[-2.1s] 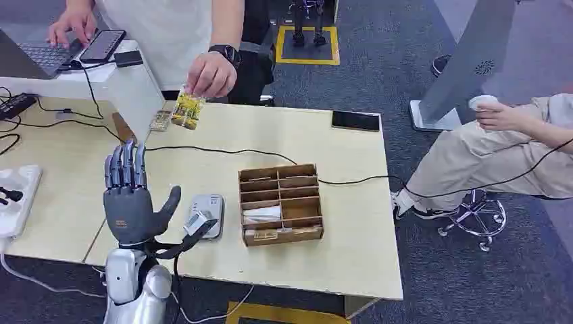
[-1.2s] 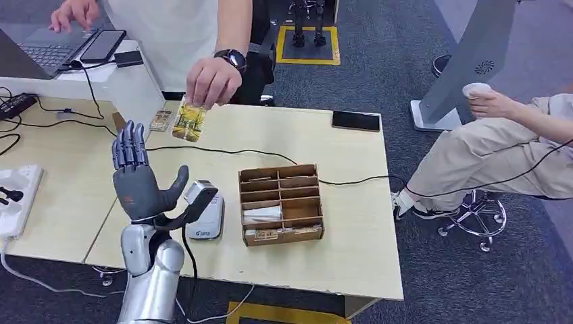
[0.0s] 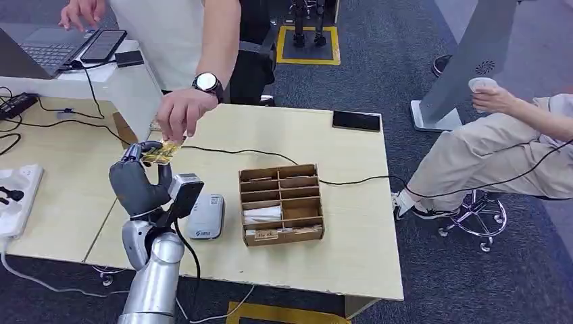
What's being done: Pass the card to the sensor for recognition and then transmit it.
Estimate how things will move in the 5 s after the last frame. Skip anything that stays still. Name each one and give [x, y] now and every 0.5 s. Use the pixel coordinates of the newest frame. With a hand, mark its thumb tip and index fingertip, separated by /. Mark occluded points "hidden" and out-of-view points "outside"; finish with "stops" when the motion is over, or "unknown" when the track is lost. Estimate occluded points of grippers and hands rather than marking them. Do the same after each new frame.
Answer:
yellow picture card: [161, 152] [160, 152] [149, 153] [134, 160] [126, 169] [133, 180] [146, 191] [159, 203] [157, 201] [144, 194] [156, 203]
white cup: [483, 93] [483, 97] [488, 106] [492, 118] [490, 135] [480, 149] [480, 149] [480, 150] [481, 144] [476, 142] [464, 150]
robot hand: [164, 162]/[160, 145] [163, 162]/[159, 146] [149, 162]/[146, 149] [136, 168]/[130, 157] [128, 177]/[124, 166] [135, 186]/[134, 176] [147, 196]/[148, 187] [160, 207]/[162, 198] [157, 206]/[158, 197] [141, 202]/[141, 191] [152, 209]/[155, 198]
standing person's left hand (as seen): [98, 20]/[93, 26] [100, 21]/[96, 29] [101, 21]/[95, 29] [96, 22]/[92, 30] [95, 30]/[86, 40] [94, 30]/[84, 39] [96, 27]/[86, 36] [98, 25]/[88, 34] [98, 27]/[88, 34] [98, 32]/[88, 38] [95, 30]/[82, 36]
standing person's right hand (as seen, with watch): [162, 128]/[167, 139] [161, 129]/[166, 141] [163, 128]/[166, 139] [204, 129]/[206, 140] [201, 113]/[208, 125] [197, 106]/[203, 118] [197, 106]/[202, 118] [196, 106]/[202, 118] [195, 106]/[201, 118] [195, 106]/[201, 118] [195, 112]/[203, 124]
seated person's hand: [483, 87]/[473, 91] [484, 91]/[473, 96] [487, 104]/[478, 109] [492, 117]/[481, 122] [490, 135]/[482, 139] [483, 148]/[474, 152] [483, 149]/[474, 153] [483, 149]/[473, 155] [483, 143]/[473, 148] [479, 141]/[469, 146] [466, 147]/[457, 153]

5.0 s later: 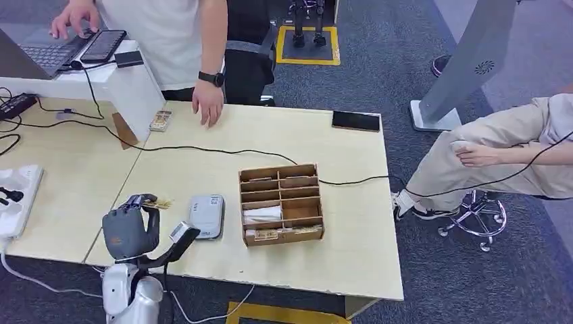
yellow picture card: [156, 203] [163, 209] [179, 215] [197, 219] [200, 214] [185, 187] [165, 147] [163, 122] [192, 115] [212, 95] hidden
white cup: [464, 150] [462, 152] [460, 156] [460, 154] [467, 134] [477, 94] [469, 74] [486, 63] [523, 58] [569, 54] hidden
robot hand: [152, 209]/[155, 198] [161, 213]/[164, 206] [175, 219]/[177, 213] [191, 224]/[194, 216] [193, 219]/[197, 210] [182, 192]/[184, 182] [167, 155]/[165, 145] [158, 130]/[145, 118] [172, 128]/[105, 106] [194, 148]/[131, 121] [256, 226]/[220, 153]
standing person's left hand (as seen): [95, 30]/[82, 36] [95, 29]/[84, 36] [96, 26]/[83, 31] [96, 24]/[84, 29] [95, 21]/[83, 27] [94, 16]/[81, 22] [100, 14]/[88, 20] [101, 16]/[90, 22] [104, 26]/[96, 33] [102, 30]/[92, 39] [102, 30]/[97, 36]
standing person's right hand (as seen, with watch): [195, 112]/[203, 124] [193, 113]/[201, 124] [193, 114]/[201, 126] [195, 117]/[203, 128] [199, 126]/[209, 138] [198, 139]/[210, 156] [179, 143]/[188, 156] [164, 117]/[170, 125] [193, 109]/[197, 118] [209, 97]/[214, 102] [206, 95]/[209, 103]
seated person's hand: [466, 147]/[457, 153] [465, 149]/[455, 155] [463, 152]/[453, 158] [463, 150]/[453, 156] [469, 131]/[459, 135] [481, 89]/[467, 95] [479, 62]/[458, 72] [499, 50]/[475, 61] [535, 47]/[511, 57] [569, 55]/[559, 61] [571, 73]/[562, 80]

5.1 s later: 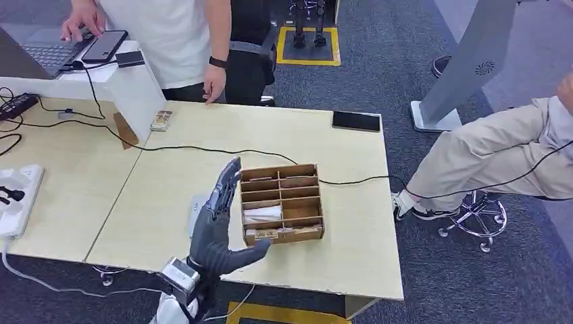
white cup: hidden hidden [548, 92] [536, 99] [525, 106] [519, 107] [512, 110] [506, 113] [502, 116] stops
robot hand: [269, 242]/[238, 159] [282, 257]/[268, 188] [290, 267]/[288, 207] [290, 268]/[290, 211] [290, 268]/[293, 214] [288, 260]/[290, 209] [282, 254]/[286, 206] [275, 250]/[280, 205] [271, 247]/[275, 203] [269, 244]/[273, 213] [267, 239]/[274, 232]
standing person's left hand (as seen): [102, 30]/[98, 36] [100, 23]/[101, 35] [100, 19]/[100, 34] [100, 18]/[93, 33] [100, 17]/[87, 31] [97, 19]/[80, 33] [97, 20]/[86, 32] [99, 21]/[94, 32] stops
seated person's hand: [571, 76]/[562, 84] [559, 79]/[547, 84] [548, 85]/[534, 88] [538, 94]/[523, 97] [529, 104]/[513, 106] [525, 102]/[509, 108] [519, 104]/[504, 111] [513, 107]/[499, 114] [509, 109]/[496, 116] stops

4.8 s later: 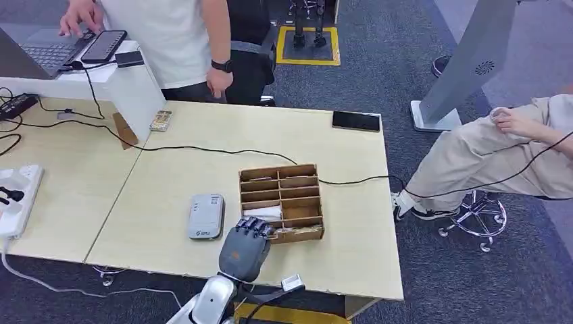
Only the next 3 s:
tan printed card: [265, 235] [266, 233] [266, 223] [254, 183] [222, 120] [201, 97] [191, 94]
white cup: [500, 119] [504, 112] [524, 81] [533, 45] [506, 28] [483, 32] [466, 41]
robot hand: [267, 241]/[273, 233] [267, 238]/[275, 230] [269, 226]/[273, 218] [256, 186]/[254, 176] [221, 124]/[221, 112] [201, 101]/[194, 88] [193, 99]/[196, 89]
standing person's left hand (as seen): [99, 23]/[95, 32] [97, 21]/[94, 29] [106, 23]/[102, 33] [110, 27]/[109, 39] [101, 22]/[100, 32] [107, 26]/[109, 35] [99, 19]/[95, 28]
standing person's right hand (as seen, with watch): [210, 89]/[218, 98] [178, 107]/[183, 115] [164, 113]/[170, 122] [171, 109]/[178, 118] [192, 105]/[201, 110] [199, 94]/[209, 113] [183, 75]/[201, 101]
seated person's hand: [507, 111]/[493, 119] [510, 104]/[497, 111] [531, 73]/[514, 79] [541, 35]/[521, 43] [514, 13]/[494, 27] [490, 18]/[472, 30] [474, 26]/[457, 38]

